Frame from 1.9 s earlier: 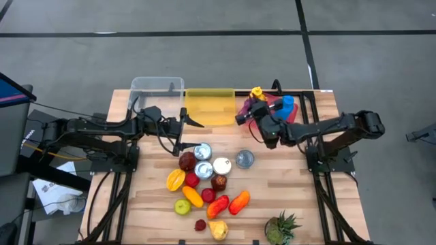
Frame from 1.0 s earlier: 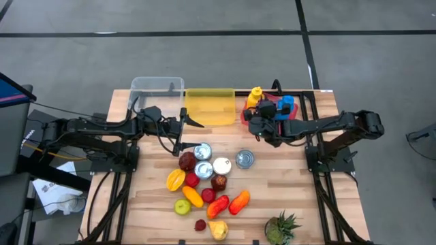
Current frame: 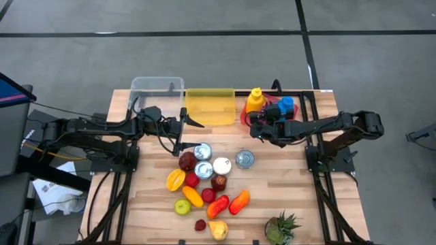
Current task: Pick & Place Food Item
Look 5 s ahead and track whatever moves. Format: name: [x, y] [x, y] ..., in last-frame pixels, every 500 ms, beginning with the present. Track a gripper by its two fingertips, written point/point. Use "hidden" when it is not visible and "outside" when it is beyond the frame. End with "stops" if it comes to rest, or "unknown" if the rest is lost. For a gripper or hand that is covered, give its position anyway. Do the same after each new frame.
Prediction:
dark red fruit: [187, 161] [187, 161] [187, 161] [187, 161] [187, 161] [187, 161] [187, 161] [187, 161] [188, 162] [188, 159] [191, 143]
robot's left gripper: [204, 128]/[202, 144] [204, 128]/[202, 144] [204, 128]/[202, 144] [204, 128]/[202, 144] [204, 128]/[202, 144] [204, 131]/[201, 146] [194, 147]/[190, 161] [188, 152]/[186, 166] [188, 154]/[184, 171] [188, 153]/[186, 165] [189, 136]/[190, 149]
robot's right gripper: [267, 102]/[268, 102] [265, 102]/[269, 102] [265, 102]/[269, 102] [262, 103]/[274, 102] [253, 104]/[268, 100] [228, 147]/[231, 134] [231, 167]/[232, 153] [232, 168]/[233, 154] [233, 168]/[234, 154] [233, 168]/[234, 154] [222, 169]/[223, 154]

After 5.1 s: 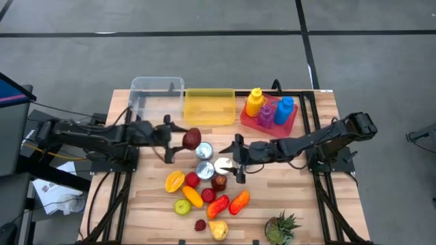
dark red fruit: [191, 139] [177, 109] [169, 94] [171, 98] stops
yellow starfruit: [174, 182] [174, 182] [174, 182] [174, 182] [174, 182] [174, 182] [174, 182] [173, 181] [172, 180] [178, 160] [188, 129]
robot's left gripper: [189, 132]/[190, 145] [172, 97]/[180, 106] [160, 92]/[170, 97] [160, 90]/[174, 99] [179, 115]/[184, 128] [170, 153]/[172, 163] [169, 168]/[173, 178] [172, 170]/[176, 180] [172, 174]/[173, 177] [184, 162]/[184, 162] [189, 129]/[189, 129]

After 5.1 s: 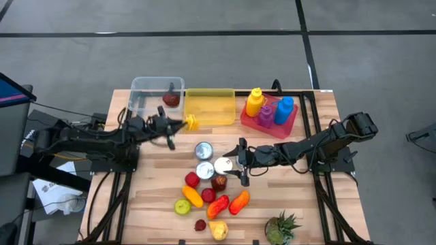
yellow starfruit: [190, 122] [184, 113] [178, 103] [173, 96] [173, 101] [174, 107] stops
robot's left gripper: [188, 121]/[188, 121] [174, 92]/[174, 92] [171, 91]/[171, 91] [171, 93]/[173, 95] [168, 85]/[177, 93] [182, 123]/[182, 134] [175, 176]/[166, 190] [178, 189]/[169, 207] [184, 195]/[174, 212] [186, 199]/[176, 217] [187, 201]/[181, 214]

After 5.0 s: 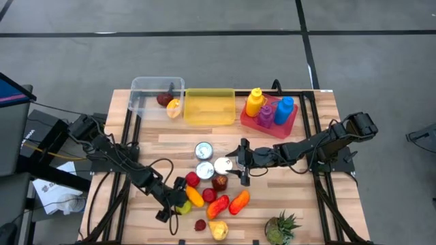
green apple: [183, 207] [181, 200] [179, 194] [175, 145] [170, 96] [157, 91] hidden [148, 101] stops
robot's left gripper: [187, 201]/[181, 214] [183, 201]/[178, 211] [182, 186]/[176, 197] [185, 136]/[187, 146] [166, 93]/[175, 98] [154, 86]/[164, 93] [165, 92]/[175, 101] [184, 137]/[185, 149] [189, 165]/[185, 181] [193, 172]/[189, 187] [192, 172]/[190, 183]

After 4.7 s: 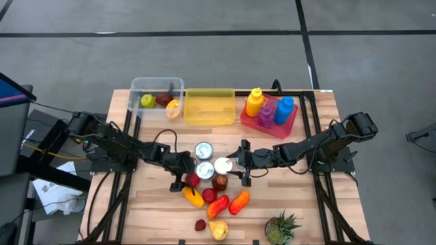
bright red apple: [192, 180] [190, 173] [187, 167] [188, 143] [173, 100] [165, 96] [160, 104] [157, 110] stops
robot's left gripper: [193, 172]/[190, 187] [190, 173]/[189, 183] [193, 168]/[190, 179] [188, 138]/[189, 149] [172, 93]/[180, 99] [157, 94]/[166, 99] [158, 94]/[169, 102] [165, 91]/[175, 102] [190, 154]/[185, 170] [191, 183]/[181, 198] [197, 189]/[186, 204]

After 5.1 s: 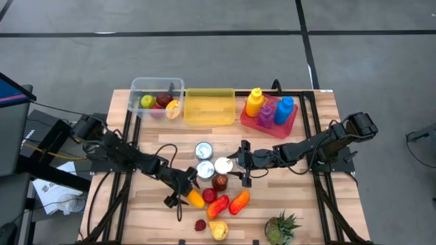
yellow-orange mango: [193, 197] [195, 197] [189, 184] [187, 143] [178, 100] [168, 91] [167, 90] [168, 95] [172, 99] stops
robot's left gripper: [198, 190]/[188, 205] [196, 191]/[190, 200] [192, 186]/[188, 194] [193, 144]/[193, 152] [173, 96]/[179, 102] [160, 88]/[167, 92] [162, 91]/[168, 96] [160, 88]/[168, 96] [171, 91]/[179, 100] [191, 131]/[188, 144] [191, 148]/[184, 163]
robot's right gripper: [227, 172]/[227, 159] [227, 172]/[227, 159] [227, 173]/[227, 159] [227, 173]/[227, 159] [227, 173]/[227, 159] [227, 174]/[227, 160] [227, 174]/[227, 160] [227, 174]/[227, 160] [228, 173]/[228, 159] [226, 184]/[224, 167] [221, 191]/[219, 174]

